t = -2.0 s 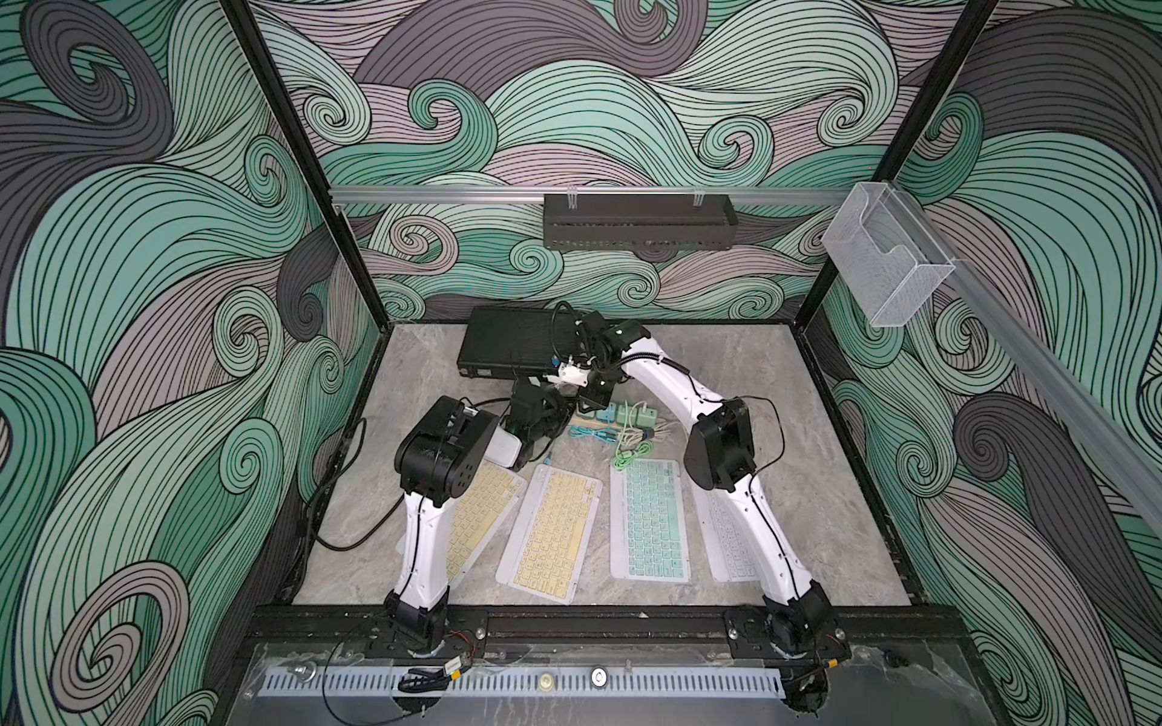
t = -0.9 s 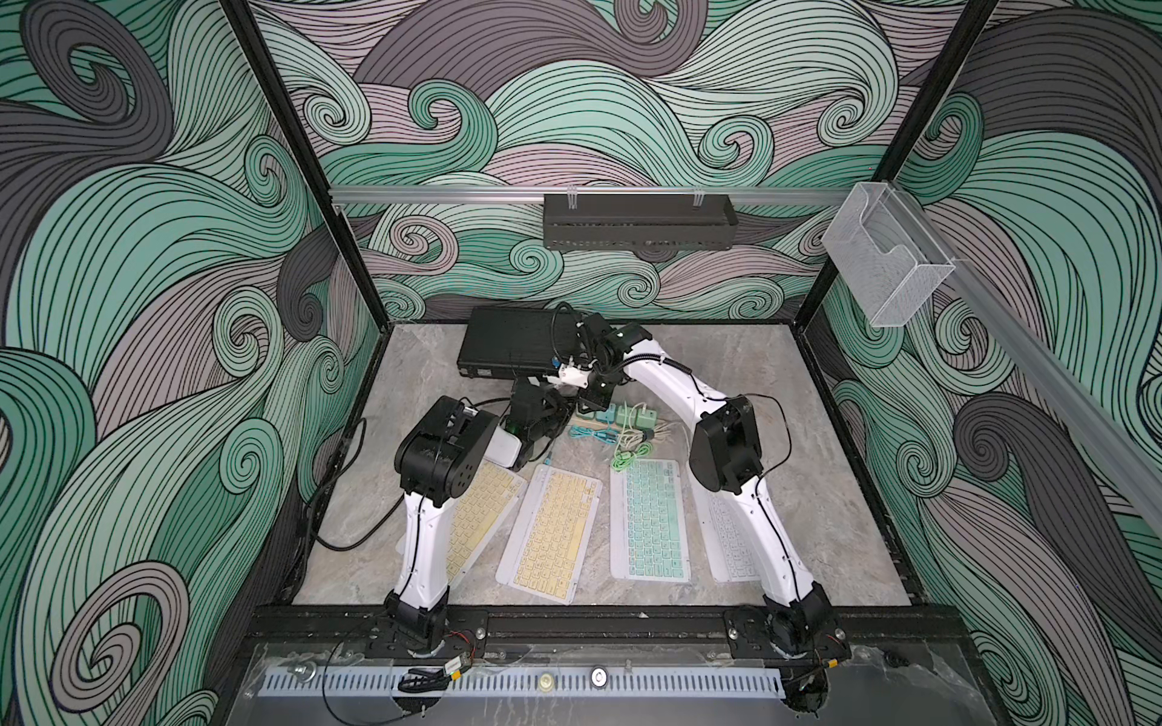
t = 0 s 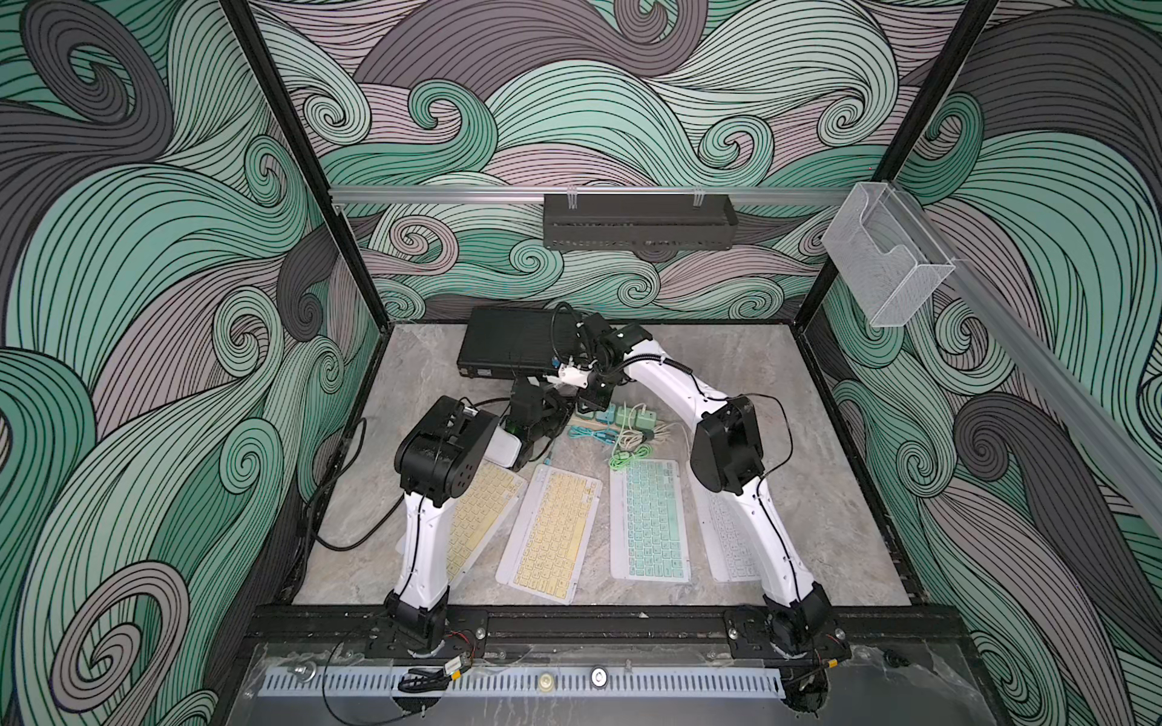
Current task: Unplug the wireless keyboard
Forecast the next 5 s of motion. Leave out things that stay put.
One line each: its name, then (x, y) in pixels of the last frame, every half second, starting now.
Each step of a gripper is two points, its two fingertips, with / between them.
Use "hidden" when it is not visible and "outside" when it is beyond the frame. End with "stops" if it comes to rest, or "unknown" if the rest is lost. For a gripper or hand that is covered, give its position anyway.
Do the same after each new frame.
robot's left gripper: (574, 403)/(574, 403) (574, 403)/(574, 403) (568, 409)/(568, 409) (532, 438)/(532, 438) (464, 452)/(467, 448) (430, 474)/(437, 468) (420, 477)/(429, 472) (416, 476)/(426, 469) (416, 477)/(427, 470) (423, 476)/(435, 470) (442, 474)/(460, 467)
robot's right gripper: (581, 410)/(584, 401) (571, 389)/(574, 380) (575, 390)/(578, 381) (550, 391)/(554, 381) (509, 416)/(513, 406) (516, 442)/(521, 433) (515, 441)/(522, 431) (515, 434)/(531, 417) (521, 422)/(538, 406) (560, 414)/(581, 403) (635, 442)/(663, 432)

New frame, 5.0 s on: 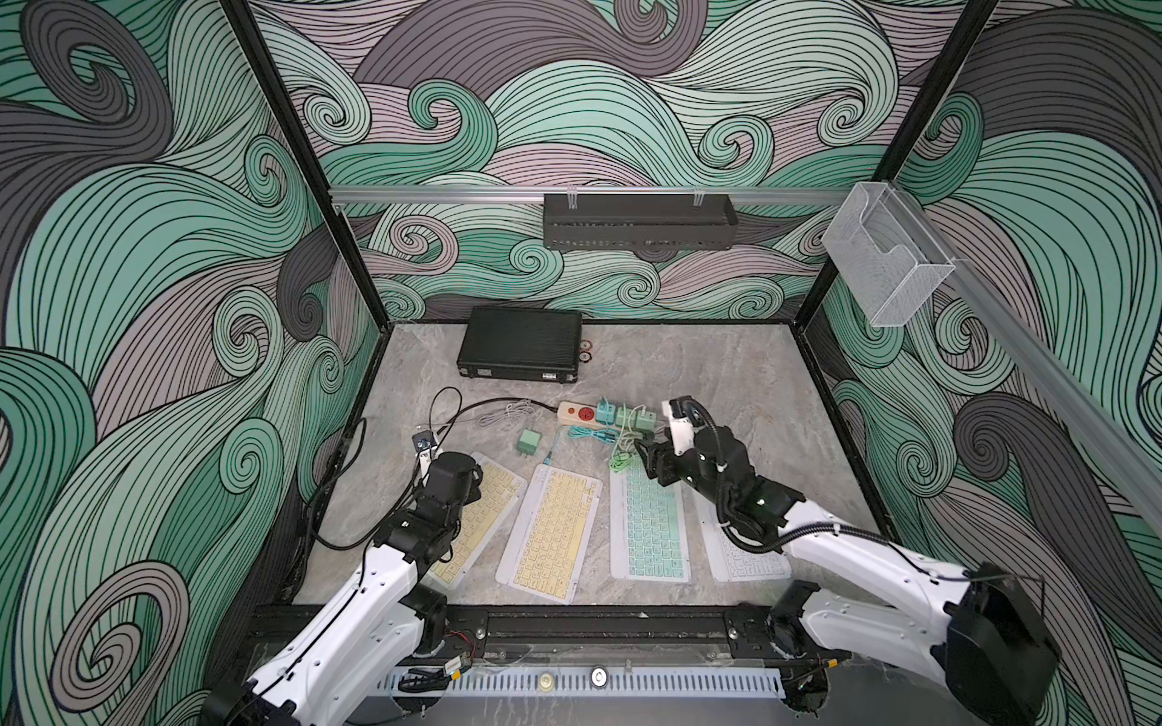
robot's left gripper: (442, 474)/(460, 467) (486, 465)/(509, 460) (530, 445)/(546, 443) (551, 448)/(563, 447) (546, 444)/(558, 444) (550, 442)/(558, 441) (556, 438)/(557, 438) (563, 438)/(563, 438) (567, 430)/(567, 430) stops
robot's right gripper: (635, 442)/(663, 432) (711, 447)/(745, 448) (714, 447)/(745, 451) (715, 445)/(744, 449) (712, 448)/(740, 451) (711, 448)/(739, 451) (711, 448)/(739, 451) (705, 434)/(735, 439) (647, 465)/(663, 465) (594, 461)/(605, 463) (569, 450)/(579, 451)

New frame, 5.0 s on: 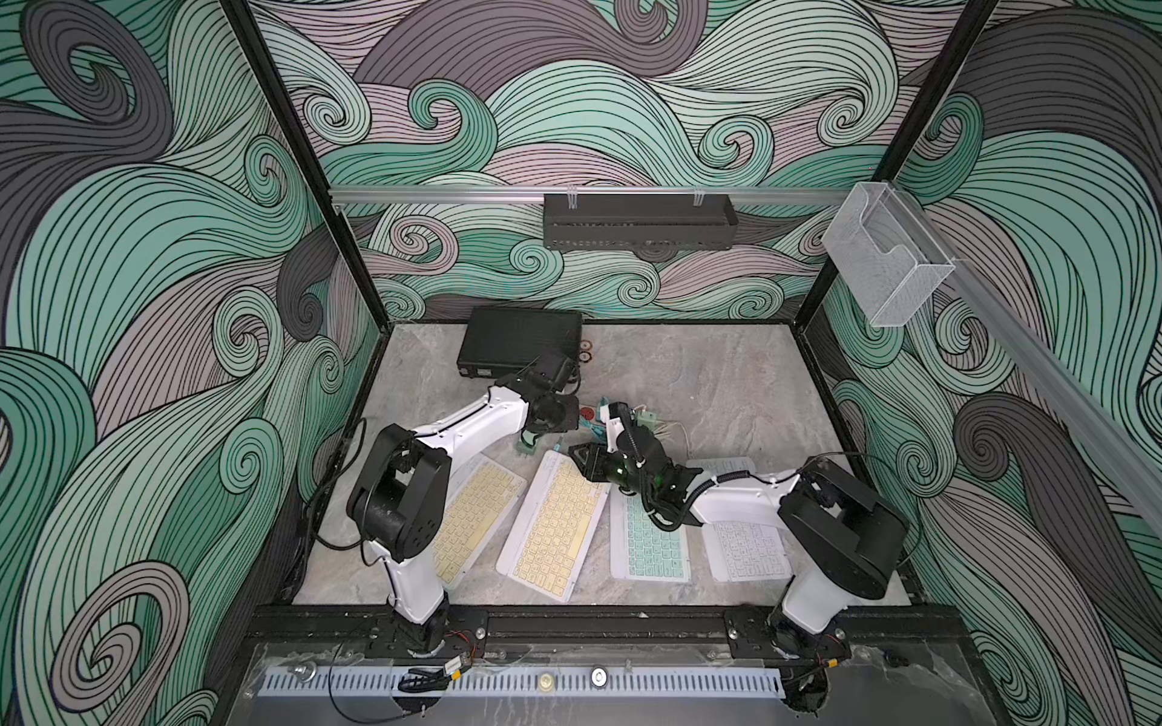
robot's left gripper: (567, 422)/(567, 422) (566, 421)/(566, 421) (565, 422)/(565, 422) (547, 424)/(567, 423) (490, 457)/(523, 455) (505, 481)/(531, 481) (522, 489)/(544, 489) (520, 489)/(540, 487) (541, 482)/(551, 482) stops
robot's right gripper: (569, 450)/(579, 451) (549, 439)/(559, 440) (549, 432)/(556, 433) (549, 429)/(550, 429) (553, 427)/(554, 427) (555, 426)/(556, 426) (556, 425)/(557, 425) (557, 425)/(558, 425) (558, 426)/(559, 427) (555, 427)/(556, 427) (548, 428)/(549, 428)

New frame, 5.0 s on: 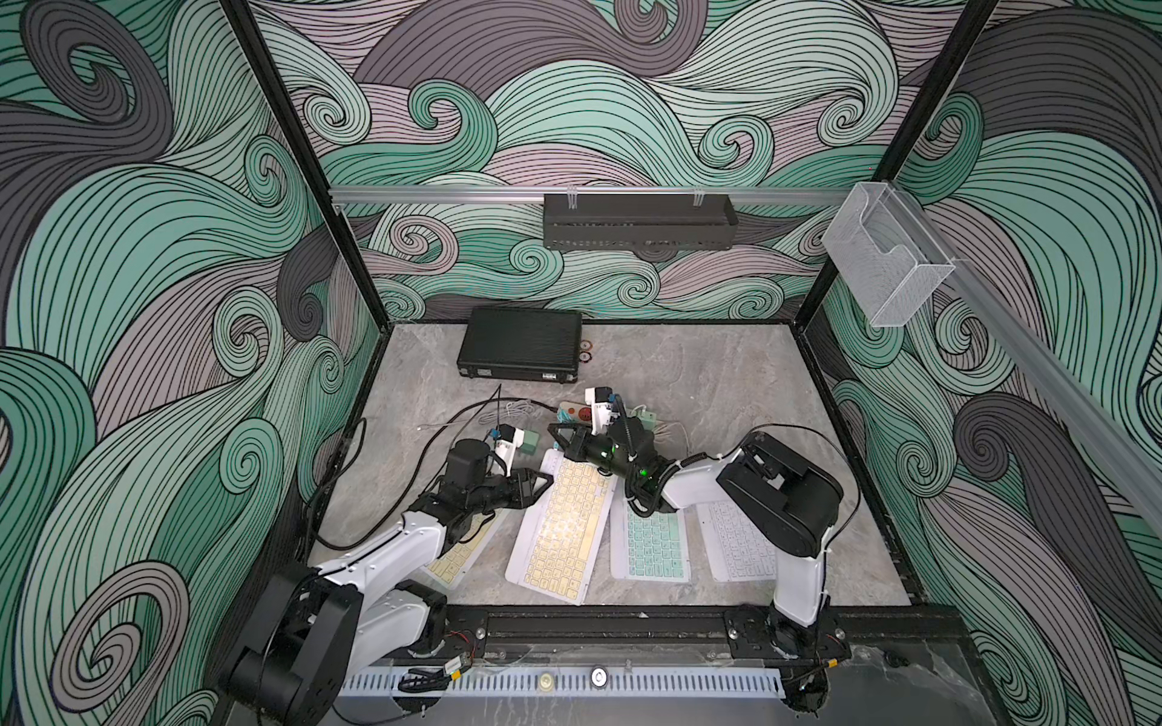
yellow keyboard with white frame: (563, 525) (568, 523) (566, 524) (563, 526) (560, 524) (555, 519) (548, 519) (543, 522) (543, 520) (543, 515) (531, 522)
robot's right gripper: (548, 428)/(549, 428) (548, 427)/(548, 427) (546, 426)/(547, 426) (542, 424)/(543, 424) (542, 427)/(543, 427) (538, 420)/(539, 420) (543, 419)/(544, 419) (551, 422)/(552, 423) (556, 420)/(557, 420) (556, 416)/(557, 417) (566, 392)/(567, 393)

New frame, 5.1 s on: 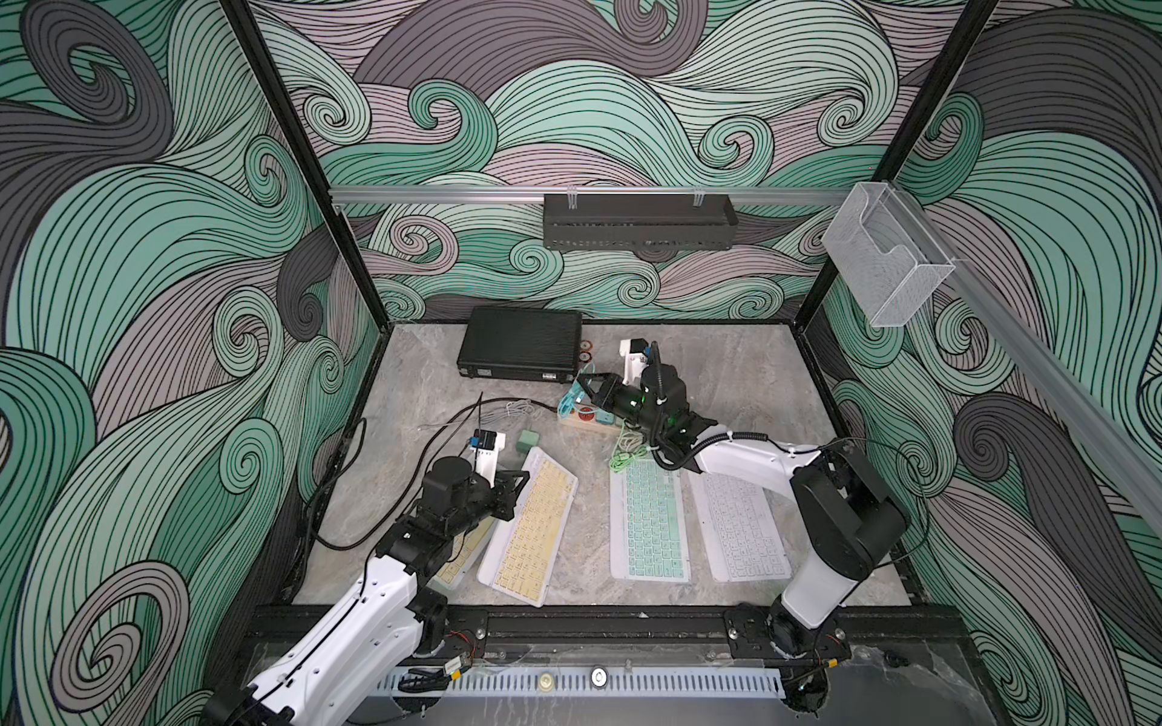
yellow keyboard with white frame: (528, 525) (521, 525) (536, 523) (553, 526) (568, 529) stops
teal charging cable: (572, 399) (577, 396) (599, 399) (599, 399) (593, 403) (592, 403) (590, 403) (568, 408) (574, 437) (577, 450) (585, 446)
robot's left gripper: (527, 476)/(529, 476) (516, 475)/(518, 475) (524, 475)/(526, 474) (535, 482)/(536, 481) (552, 481)/(553, 481) (536, 496)/(547, 492) (528, 477)/(542, 474) (497, 424)/(522, 415) (490, 424)/(516, 420) (493, 423)/(518, 419) (500, 427)/(525, 423)
robot's right gripper: (577, 379)/(578, 380) (582, 377)/(583, 378) (598, 374)/(599, 374) (598, 376)/(599, 376) (591, 384)/(592, 384) (590, 384)/(591, 384) (588, 385)/(590, 385) (558, 393)/(560, 393) (549, 408)/(553, 408) (556, 414)/(569, 412) (612, 389)/(635, 383)

